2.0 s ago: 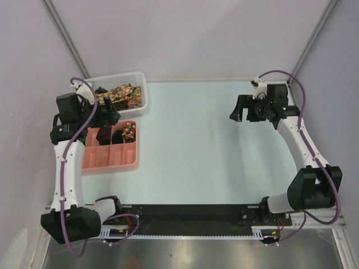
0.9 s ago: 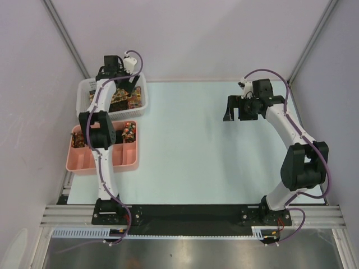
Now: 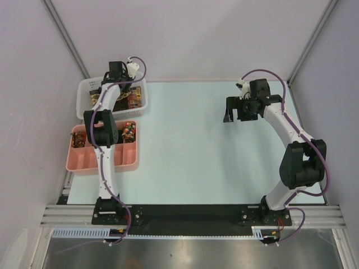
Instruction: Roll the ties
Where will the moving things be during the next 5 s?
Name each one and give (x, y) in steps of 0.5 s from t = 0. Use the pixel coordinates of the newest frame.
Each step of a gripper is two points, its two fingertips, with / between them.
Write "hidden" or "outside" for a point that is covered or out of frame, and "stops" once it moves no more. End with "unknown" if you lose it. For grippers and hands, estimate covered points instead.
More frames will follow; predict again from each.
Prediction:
orange and green patterned tie: (114, 95) (114, 69) (143, 75) (200, 130) (214, 145) (214, 146) (214, 146) (216, 132) (231, 128) (239, 126) (242, 125)
robot's left gripper: (124, 86)/(127, 88) (115, 59)/(115, 59) (156, 51)/(156, 51) (215, 122)/(216, 123) (180, 112)/(189, 119) (168, 137)/(175, 144) (151, 123)/(160, 128) (147, 125)/(157, 133) (198, 148)/(200, 167) (222, 142)/(221, 160) (228, 157)/(227, 165)
robot's right gripper: (224, 121)/(241, 120) (225, 120)/(241, 118) (232, 114)/(248, 114) (256, 114)/(269, 119) (239, 129)/(254, 127) (208, 157)/(213, 139) (208, 168)/(208, 156) (199, 127)/(199, 127) (232, 116)/(232, 116) (246, 117)/(246, 117) (249, 115)/(249, 115)

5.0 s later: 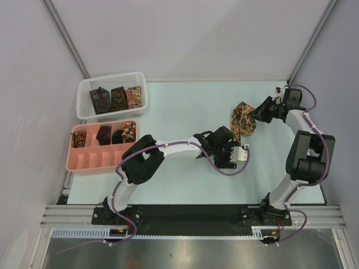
orange and green patterned tie: (242, 124) (239, 137) (238, 143) (238, 143) (238, 142) (240, 138) stops
robot's left gripper: (229, 154)/(228, 167) (187, 151)/(187, 151) (171, 143)/(168, 154) (164, 130)/(166, 149) (160, 128)/(166, 147) (170, 143)/(172, 160) (174, 144)/(178, 157) (157, 164)/(158, 168) (158, 150)/(160, 166) (160, 146)/(163, 165) (164, 147)/(167, 165)
robot's right gripper: (249, 115)/(249, 115) (262, 119)/(263, 122) (264, 130)/(273, 134) (247, 164)/(255, 157) (260, 154)/(260, 154) (287, 121)/(299, 117) (262, 122)/(271, 117) (271, 122)/(281, 121) (287, 109)/(298, 109) (286, 116)/(296, 116) (290, 117)/(290, 117)

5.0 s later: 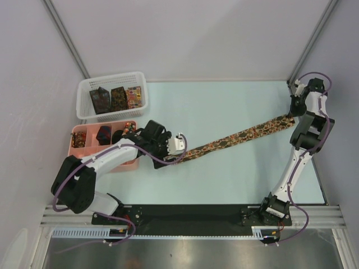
orange and green patterned tie: (242, 137) (251, 139) (268, 143) (256, 154) (254, 156) stops
robot's left gripper: (164, 147)/(167, 165) (171, 152)/(172, 160) (183, 151)/(183, 151) (171, 147)/(173, 166) (175, 156)/(177, 169) (169, 160)/(169, 163) (165, 157)/(165, 171) (171, 151)/(172, 159) (187, 156)/(187, 162) stops
robot's right gripper: (290, 117)/(290, 117) (298, 124)/(298, 124) (330, 122)/(330, 122) (309, 142)/(320, 140) (267, 131)/(279, 128) (231, 133)/(238, 134) (215, 147)/(218, 148) (213, 149)/(213, 149) (207, 149)/(208, 151) (194, 151)/(197, 154) (189, 155)/(193, 158)

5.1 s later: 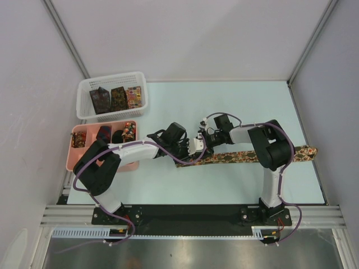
robot's left gripper: (189, 158)/(189, 162) (190, 156)/(191, 161) (189, 151)/(191, 161) (179, 153)/(181, 167) (183, 158)/(183, 163) (192, 157)/(193, 162) (191, 159)/(192, 164) (189, 157)/(190, 162) (188, 150)/(190, 164) (192, 152)/(193, 167) (195, 157)/(195, 163)
robot's right gripper: (189, 155)/(192, 158) (189, 157)/(192, 161) (190, 158)/(190, 158) (195, 160)/(195, 160) (196, 161)/(196, 161) (198, 156)/(201, 159) (199, 153)/(204, 157) (195, 155)/(198, 156) (200, 158)/(200, 158) stops

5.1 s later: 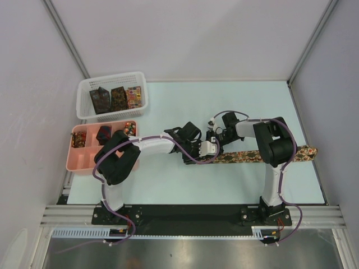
robot's left gripper: (195, 158)/(195, 163) (195, 157)/(195, 163) (186, 156)/(187, 166) (190, 156)/(191, 161) (202, 153)/(203, 159) (200, 156)/(200, 162) (200, 157)/(200, 163) (194, 153)/(195, 167) (202, 153)/(203, 161) (209, 155)/(209, 159) (208, 156)/(208, 161)
robot's right gripper: (200, 156)/(203, 158) (202, 159)/(203, 159) (204, 159)/(204, 159) (204, 160)/(204, 160) (204, 160)/(204, 160) (209, 158)/(211, 159) (203, 156)/(207, 158) (210, 158)/(210, 158) stops

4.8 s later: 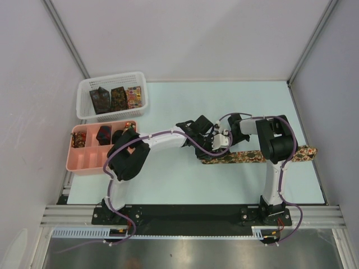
robot's left gripper: (209, 155)/(209, 160) (209, 157)/(209, 162) (208, 157)/(208, 162) (208, 157)/(208, 162) (208, 157)/(208, 162) (201, 153)/(202, 166) (202, 150)/(204, 163) (206, 155)/(207, 163) (203, 157)/(203, 163) stops
robot's right gripper: (208, 160)/(208, 160) (216, 157)/(217, 159) (210, 158)/(213, 160) (210, 156)/(215, 159) (209, 157)/(213, 160) (211, 159)/(211, 159) (214, 157)/(214, 157) (211, 159)/(211, 159) (207, 159)/(207, 160) (210, 158)/(213, 160) (210, 159)/(210, 159)

